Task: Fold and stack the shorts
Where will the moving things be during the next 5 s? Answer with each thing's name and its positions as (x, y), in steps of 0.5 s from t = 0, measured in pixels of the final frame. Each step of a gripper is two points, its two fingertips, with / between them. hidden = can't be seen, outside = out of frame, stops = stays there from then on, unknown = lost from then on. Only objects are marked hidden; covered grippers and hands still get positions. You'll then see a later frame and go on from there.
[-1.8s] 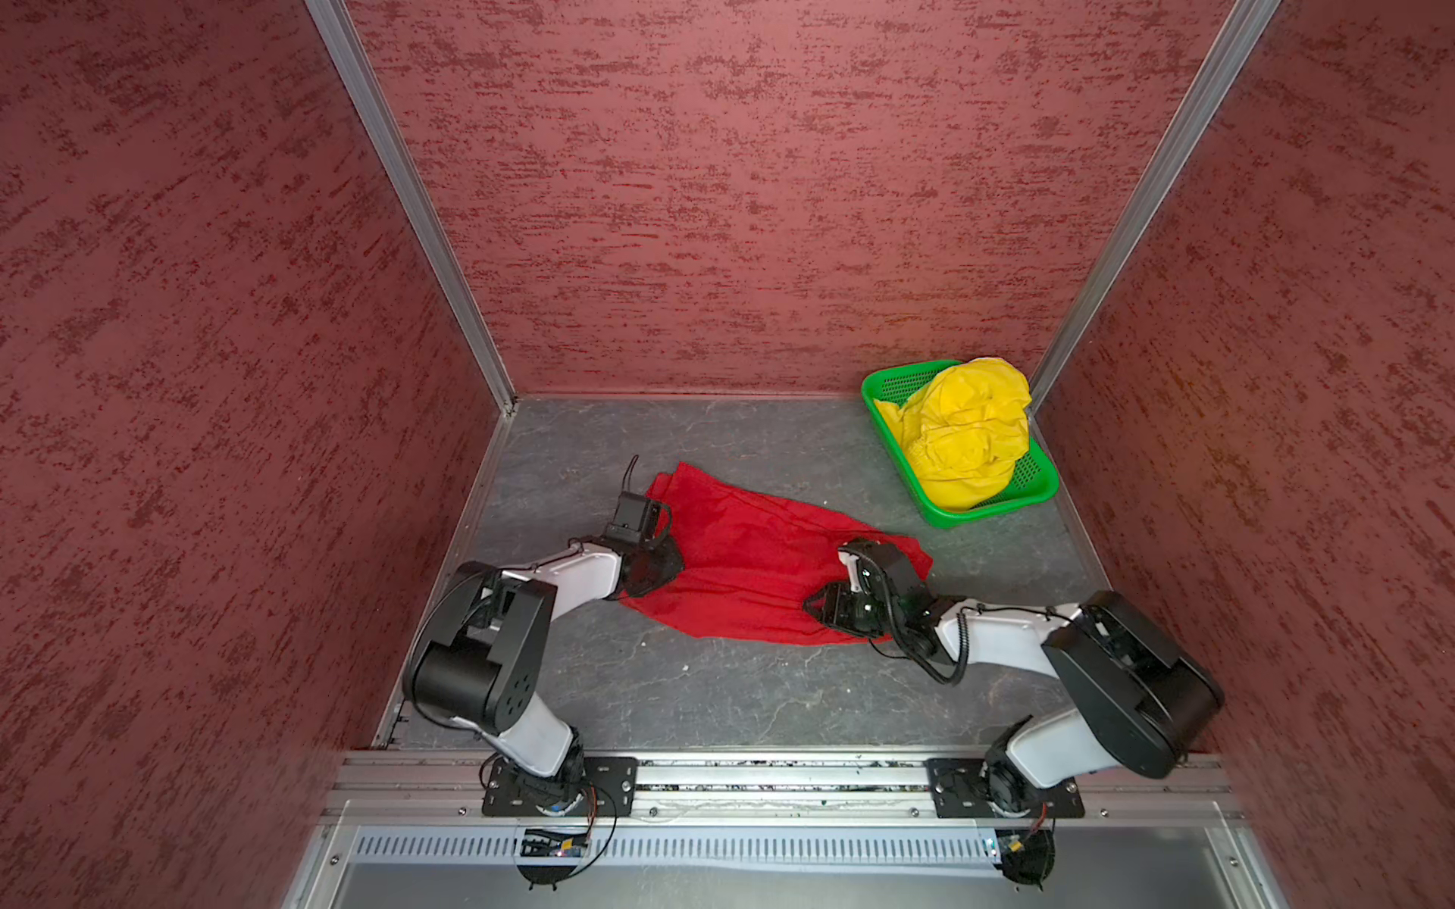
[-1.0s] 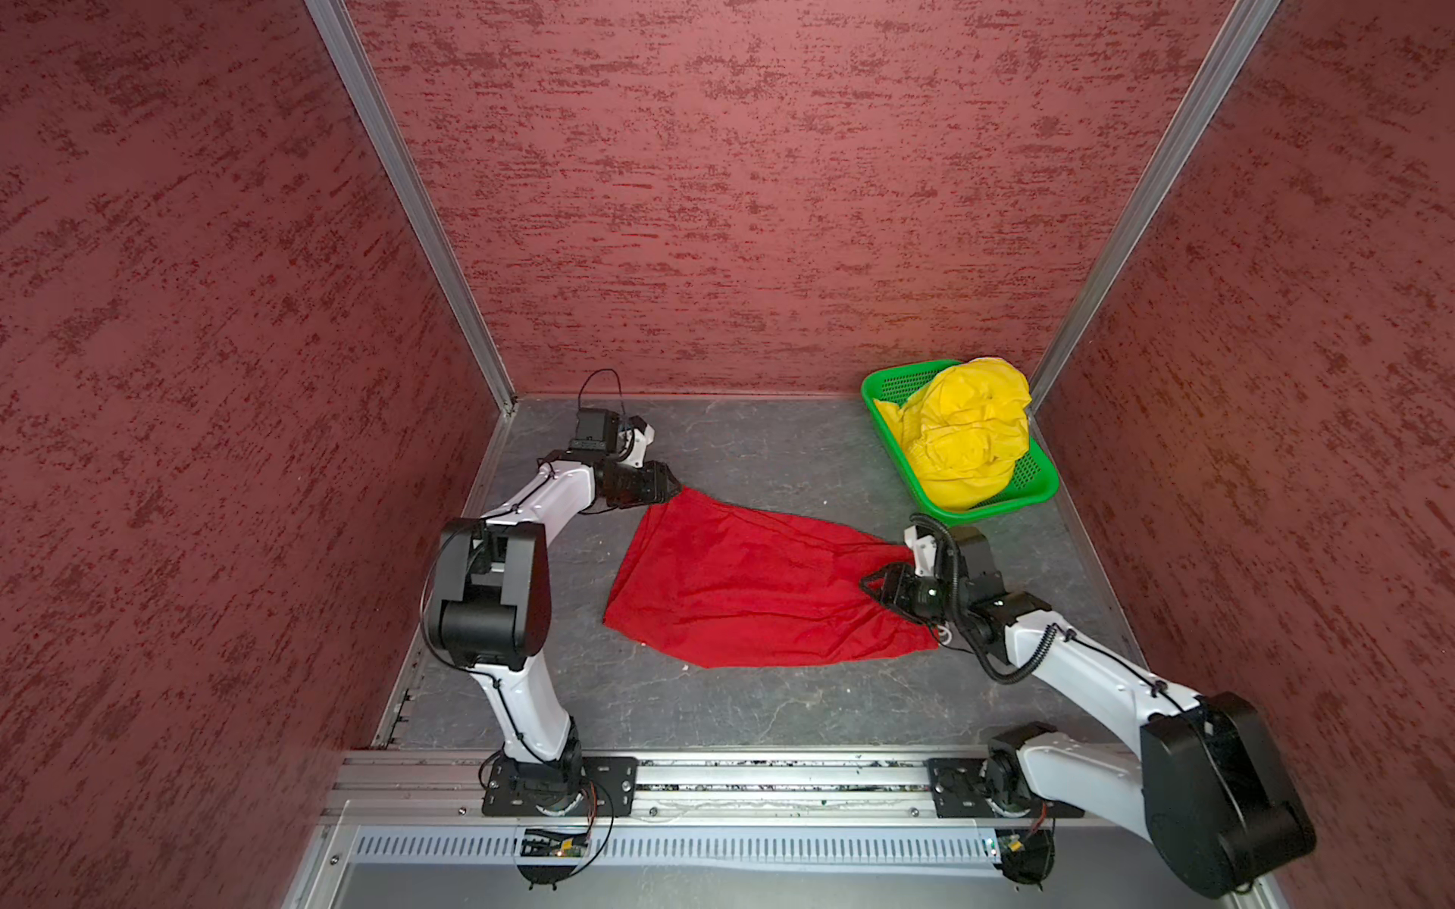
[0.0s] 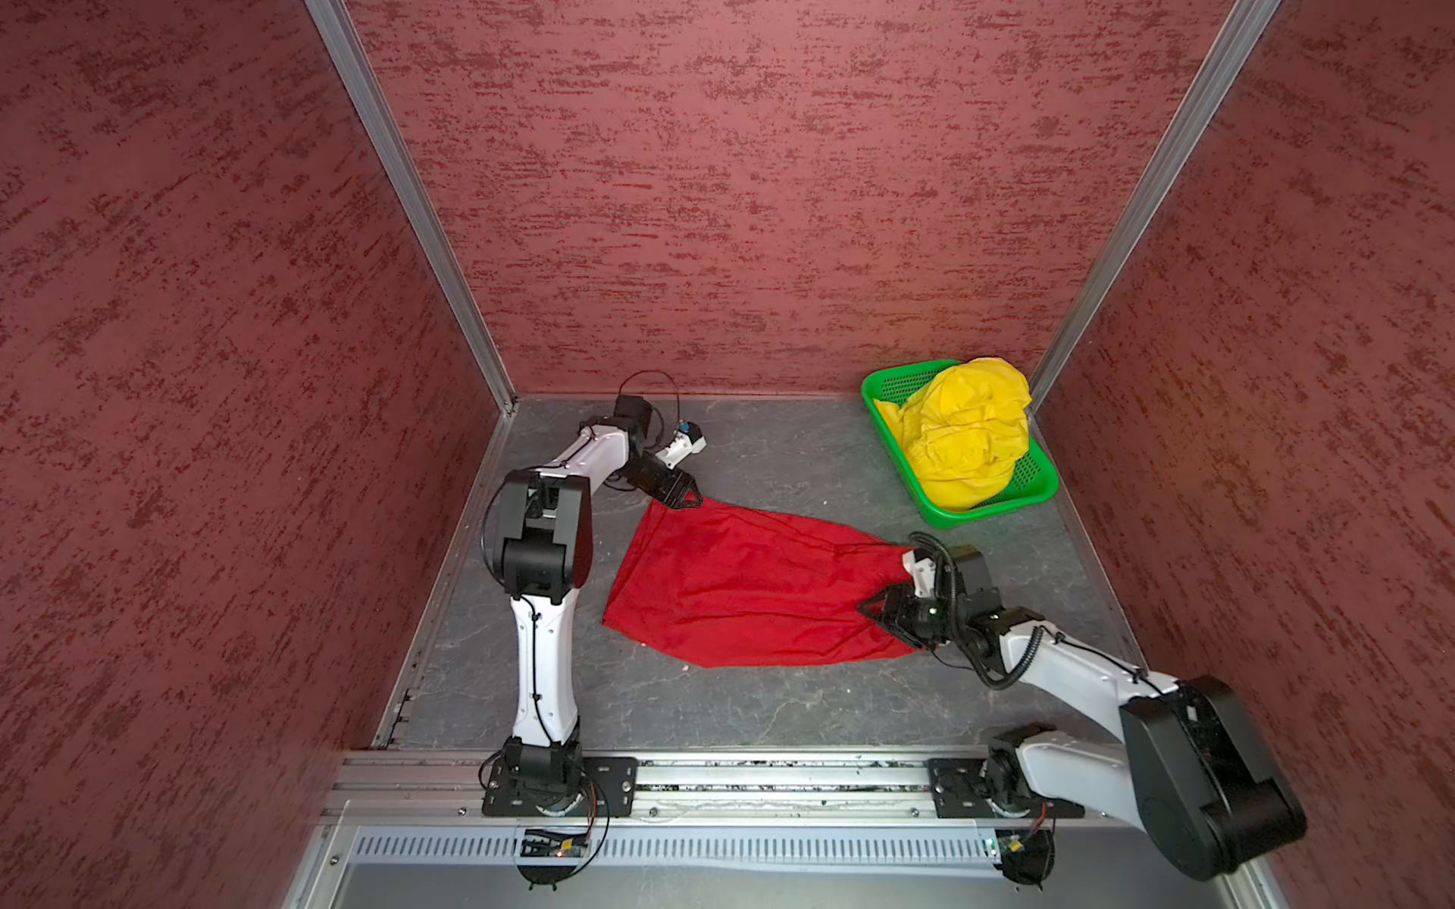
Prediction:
robot's left gripper: (683, 492)/(700, 503) (668, 480)/(669, 480) (650, 478)/(673, 481) (658, 488)/(681, 488) (669, 594)/(670, 593) (648, 599)/(657, 595) (691, 614)/(693, 613) (667, 616)/(667, 616) (632, 617)/(645, 608) (688, 571)/(725, 575) (807, 591)/(831, 633)
robot's right gripper: (858, 608)/(874, 619) (864, 614)/(880, 627) (863, 593)/(879, 606) (848, 537)/(864, 547) (862, 577)/(877, 587) (872, 551)/(889, 561) (808, 587)/(824, 594) (835, 606)/(851, 615) (781, 606)/(797, 613) (809, 556)/(826, 565) (893, 558)/(910, 571)

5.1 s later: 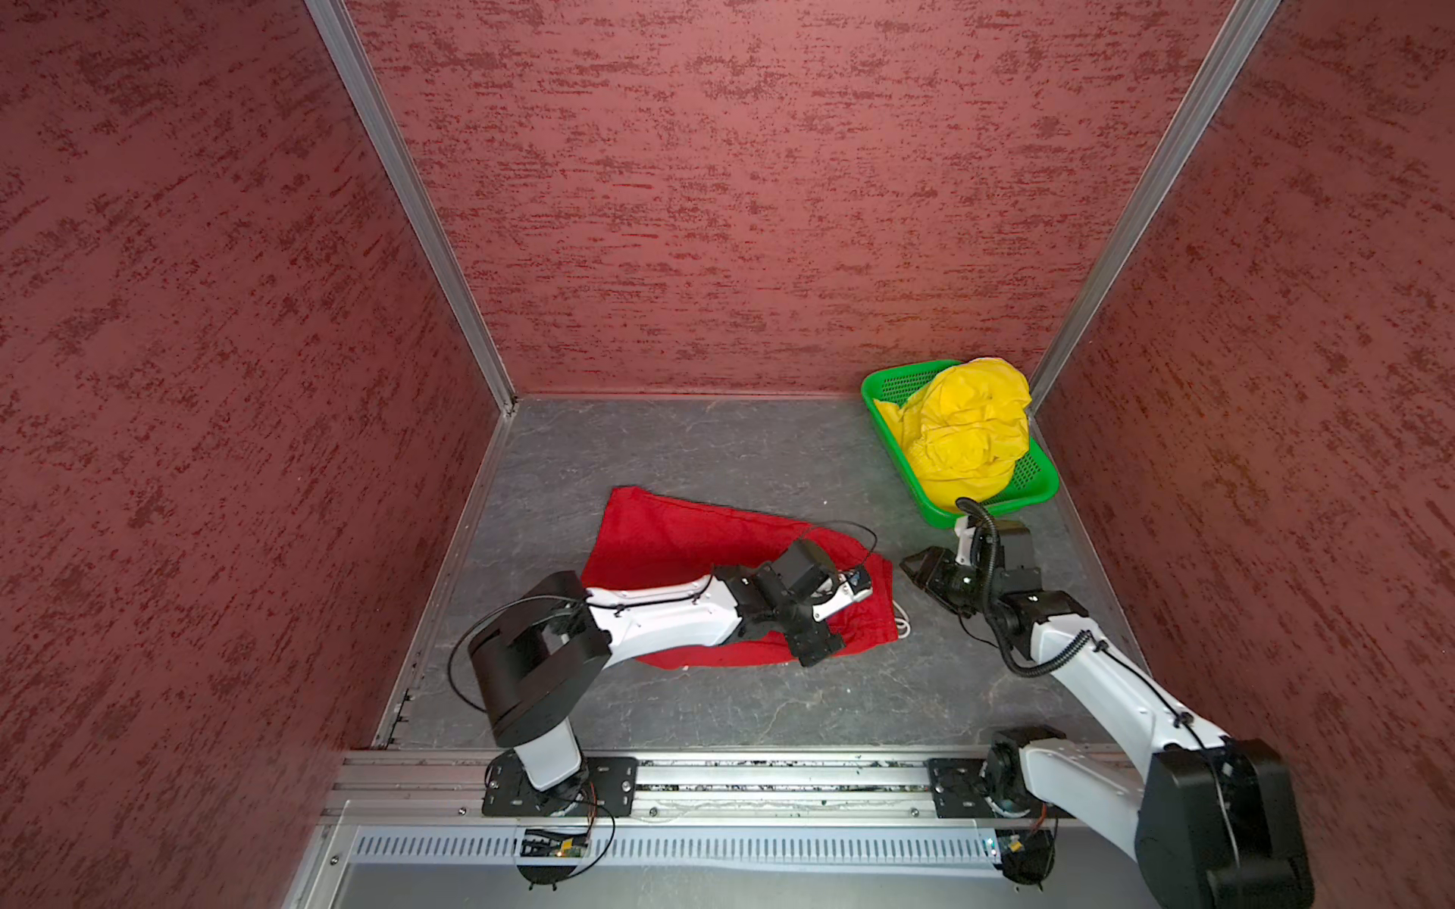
red shorts: (727, 582) (727, 582) (727, 582) (732, 580) (744, 575) (757, 571) (797, 562) (814, 547) (821, 535) (812, 541) (803, 547)
robot's left gripper: (819, 599)/(840, 645) (867, 598)/(884, 650) (873, 621)/(878, 636) (873, 623)/(875, 627) (877, 622)/(879, 626) (873, 601)/(887, 638) (789, 547)/(822, 572) (696, 566)/(732, 561) (688, 587)/(721, 575) (712, 579)/(734, 569) (727, 577)/(739, 571)
robot's right gripper: (899, 564)/(917, 577) (908, 588)/(924, 606) (899, 577)/(915, 604) (889, 581)/(902, 618) (862, 587)/(873, 621) (870, 593)/(872, 597) (909, 545)/(912, 547) (919, 499)/(925, 501) (904, 477)/(910, 478) (868, 489)/(874, 489) (807, 495)/(813, 496)

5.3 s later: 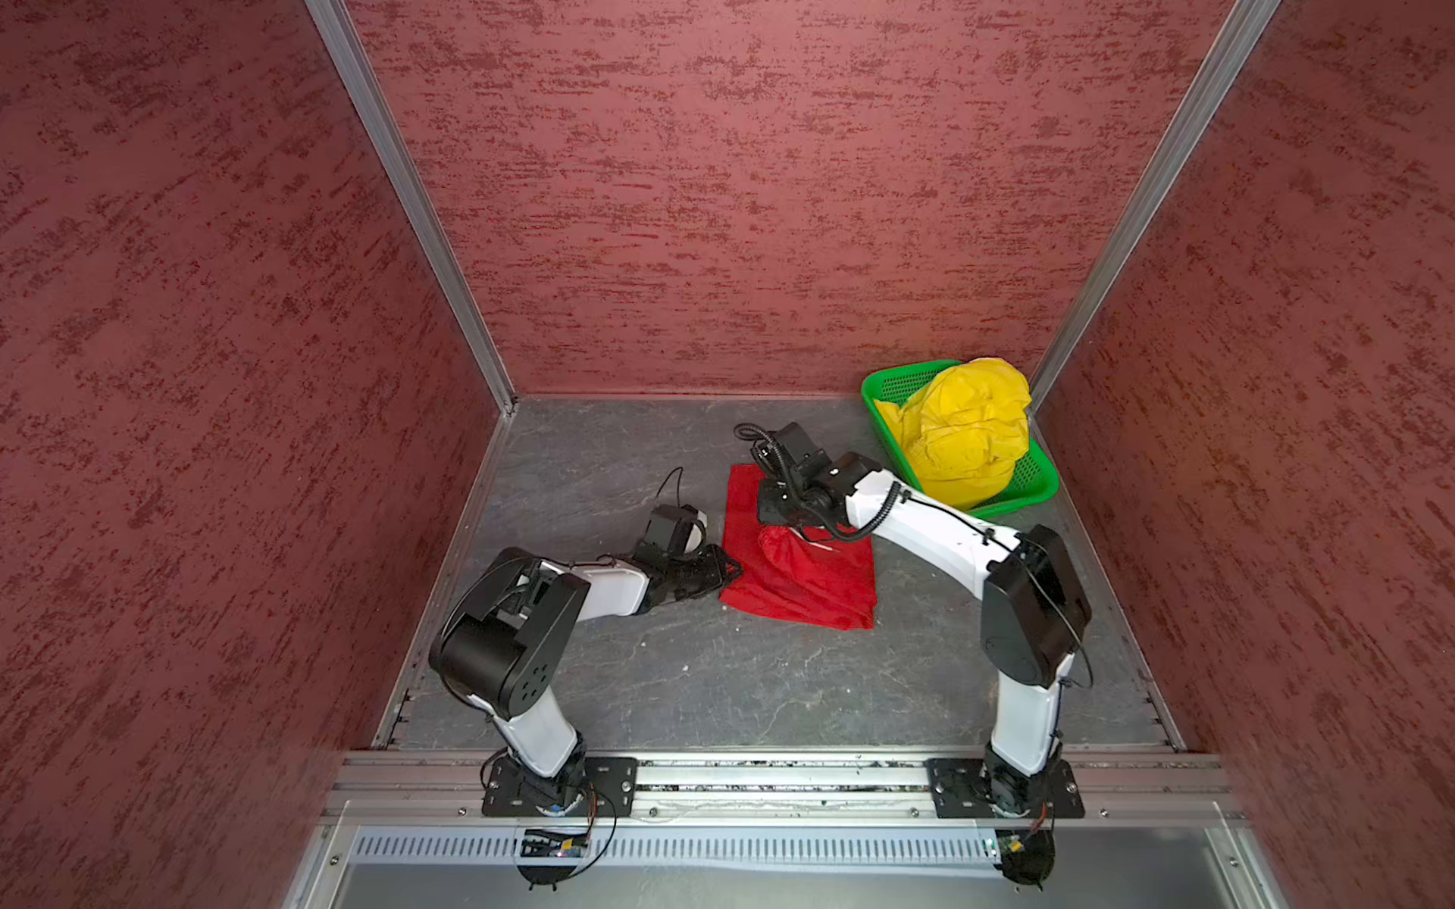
red shorts: (798, 550) (793, 548) (793, 548) (766, 546) (712, 544) (689, 541) (659, 525) (624, 506) (594, 490) stops
robot's left gripper: (726, 577)/(740, 570) (685, 558)/(710, 549) (742, 538)/(759, 536) (725, 560)/(742, 556) (658, 541)/(703, 535) (636, 552)/(687, 546) (593, 516)/(641, 503) (548, 496)/(592, 476) (563, 451)/(613, 432) (651, 518)/(703, 512) (652, 550)/(703, 540)
robot's right gripper: (768, 509)/(773, 510) (728, 510)/(755, 515) (822, 541)/(830, 543) (812, 588)/(816, 590) (741, 548)/(758, 553) (779, 561)/(799, 567) (793, 563)/(812, 569) (796, 560)/(816, 566) (814, 515)/(835, 520) (927, 422)/(963, 432) (926, 425)/(954, 440)

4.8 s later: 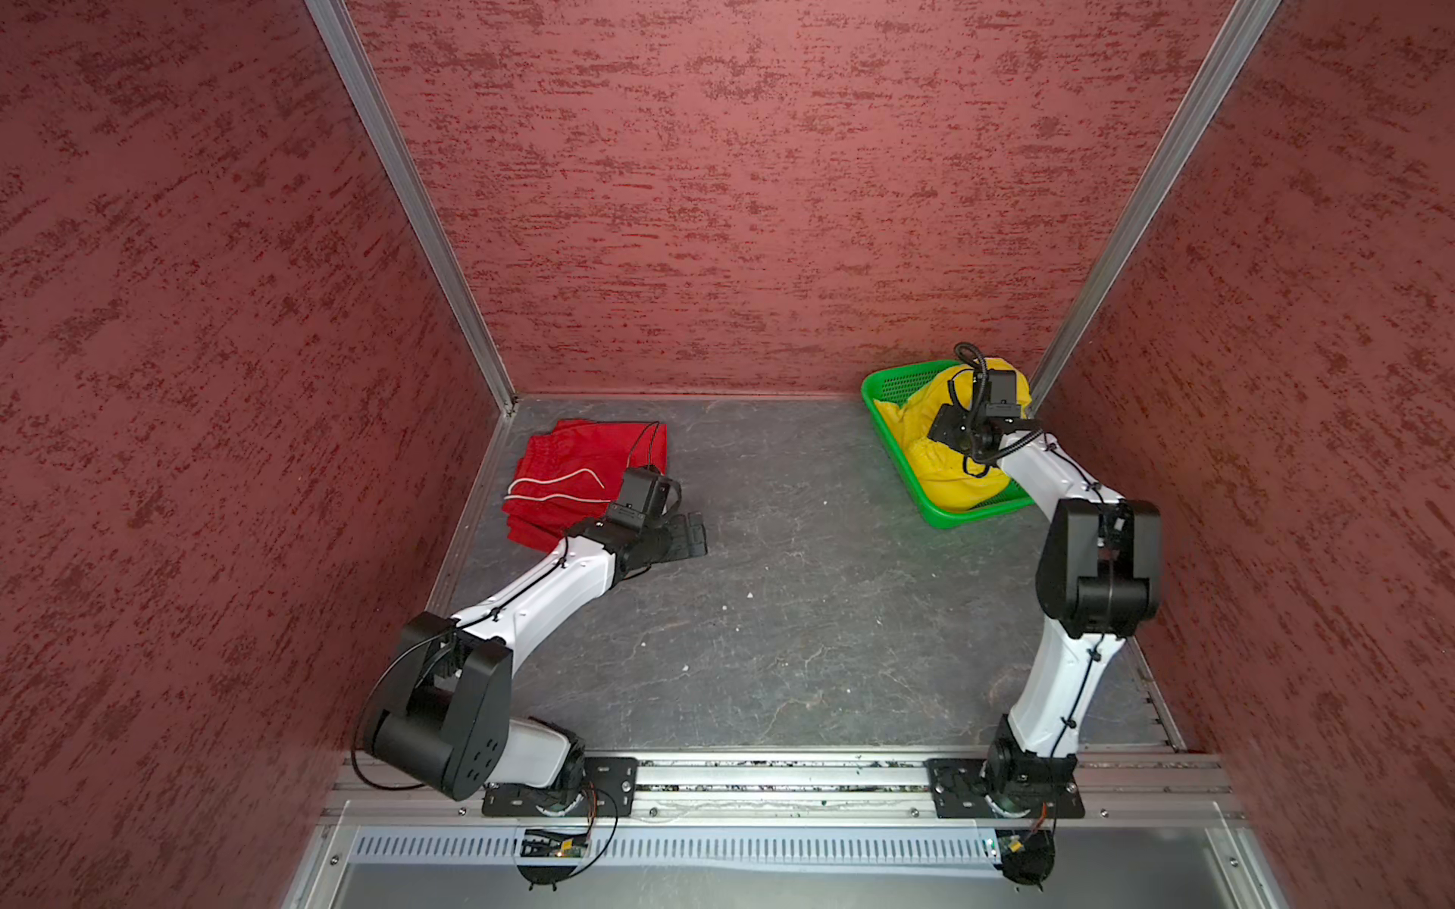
yellow shorts: (959, 432) (952, 425) (949, 392) (962, 351) (807, 406) (727, 497) (747, 515) (787, 514) stops
robot's left gripper: (652, 543)/(703, 535) (652, 549)/(703, 539) (652, 525)/(703, 515) (641, 505)/(694, 500) (605, 511)/(662, 502) (540, 523)/(597, 504) (584, 536)/(639, 524) (604, 538)/(657, 529) (643, 540)/(693, 537) (692, 583)/(739, 584) (705, 593)/(743, 594)
robot's right gripper: (936, 424)/(966, 438) (934, 426)/(936, 427) (977, 316)/(981, 318) (1007, 226)/(1009, 227) (811, 295)/(813, 294) (736, 442)/(737, 443) (837, 477)/(864, 484) (857, 450)/(884, 455) (869, 426)/(896, 434) (867, 505)/(889, 514) (843, 581)/(863, 593)

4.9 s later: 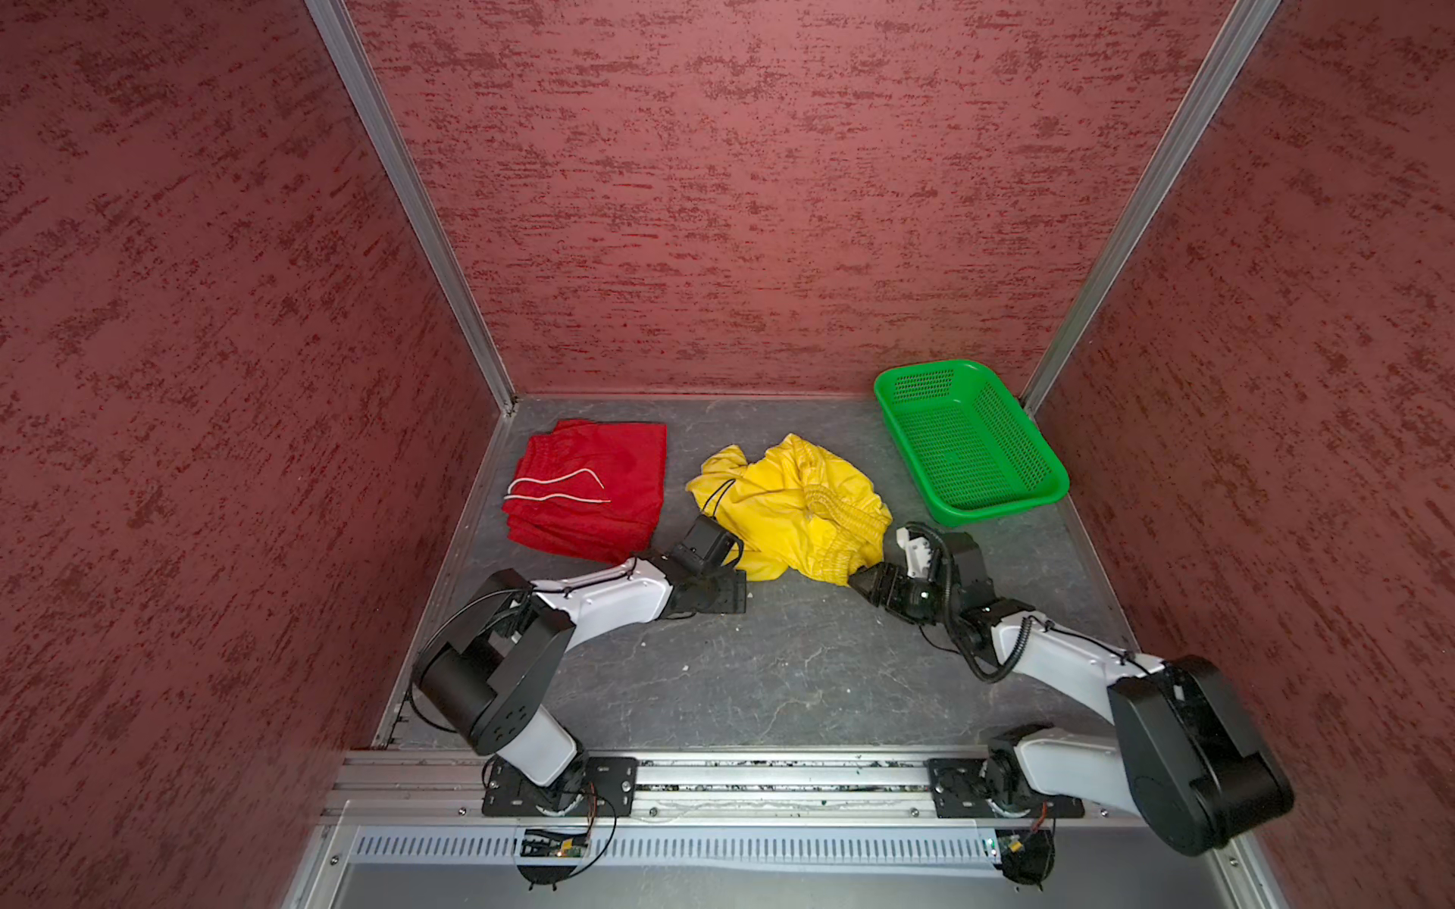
yellow shorts: (787, 514) (786, 509) (792, 504) (802, 516) (791, 549) (798, 555) (797, 557) (785, 552) (748, 507) (764, 527) (778, 546)
robot's left gripper: (701, 595)/(743, 596) (714, 593)/(735, 593) (696, 558)/(698, 558) (629, 520)/(647, 522) (643, 541)/(685, 550) (784, 514)/(803, 559) (839, 506)/(844, 526) (821, 505)/(822, 506) (743, 401)/(744, 402) (817, 576)/(818, 577) (831, 631)/(832, 632)
robot's right gripper: (849, 579)/(869, 591) (834, 573)/(846, 581) (848, 518)/(849, 518) (891, 445)/(891, 446) (870, 499)/(871, 500) (863, 522)/(864, 522) (863, 527)/(863, 527) (881, 510)/(892, 519) (871, 512)/(885, 525) (896, 530)/(913, 546) (879, 604)/(890, 629)

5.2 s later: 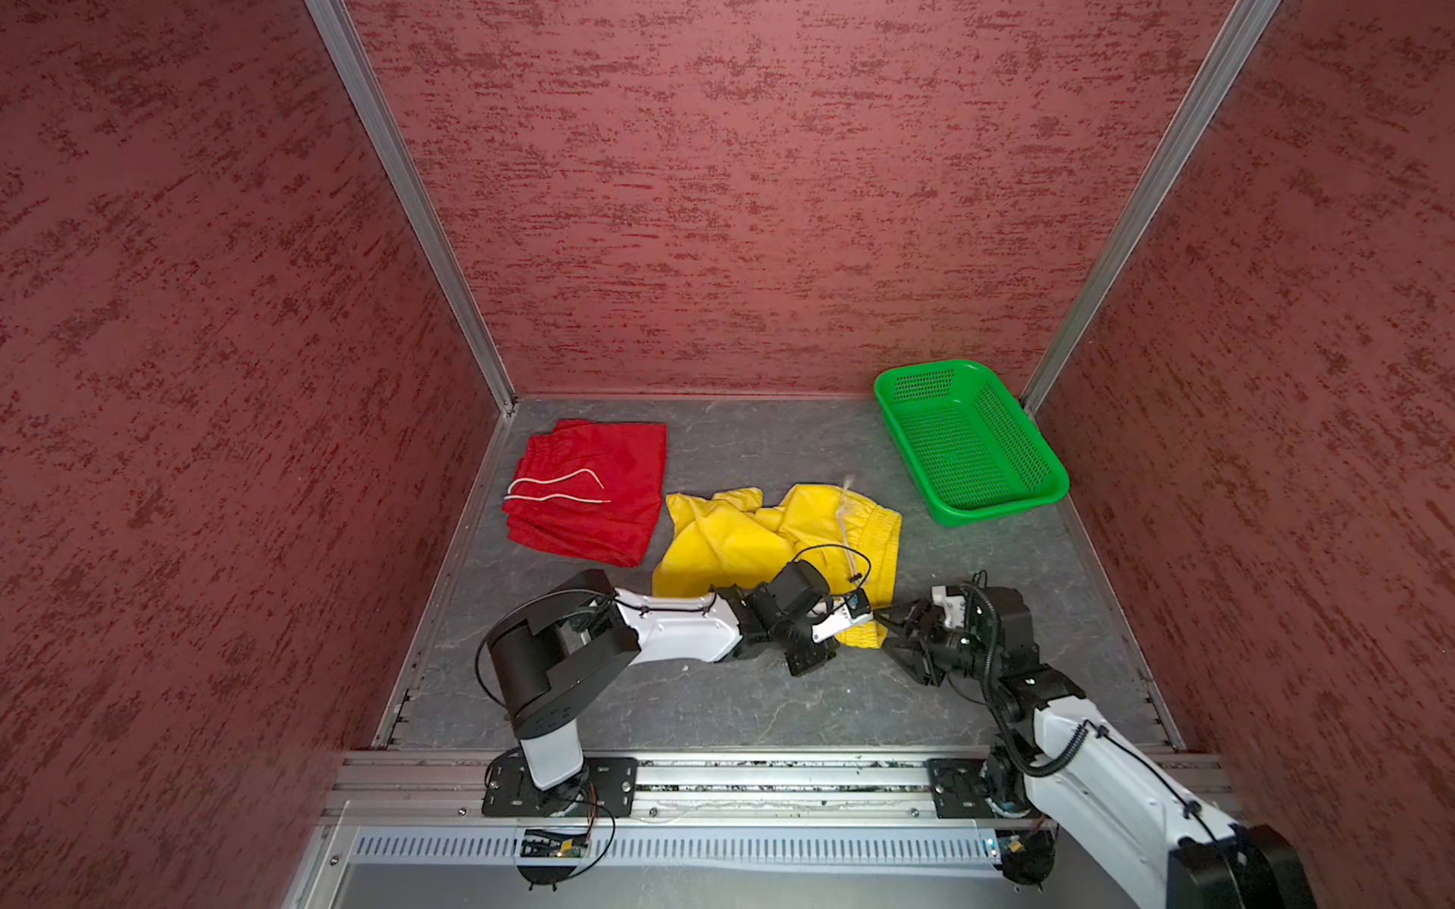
yellow shorts: (784, 554) (789, 561) (793, 565) (795, 566) (798, 568) (798, 568) (798, 568) (789, 548) (800, 501) (784, 493) (759, 504)
robot's left gripper: (835, 643)/(837, 647) (840, 655)/(843, 665) (813, 608)/(832, 648) (662, 527)/(698, 524) (657, 535)/(682, 511) (675, 520)/(691, 490) (685, 516)/(695, 490) (688, 499)/(688, 498) (576, 417)/(577, 417) (492, 414)/(494, 413) (568, 345)/(569, 344)
robot's right gripper: (870, 615)/(880, 644) (854, 620)/(862, 650) (860, 647)/(861, 649) (878, 638)/(880, 641) (878, 638)/(880, 641) (877, 637)/(878, 639) (876, 636)/(878, 638) (876, 611)/(878, 613) (909, 470)/(910, 471) (947, 426)/(947, 426) (866, 362)/(867, 363)

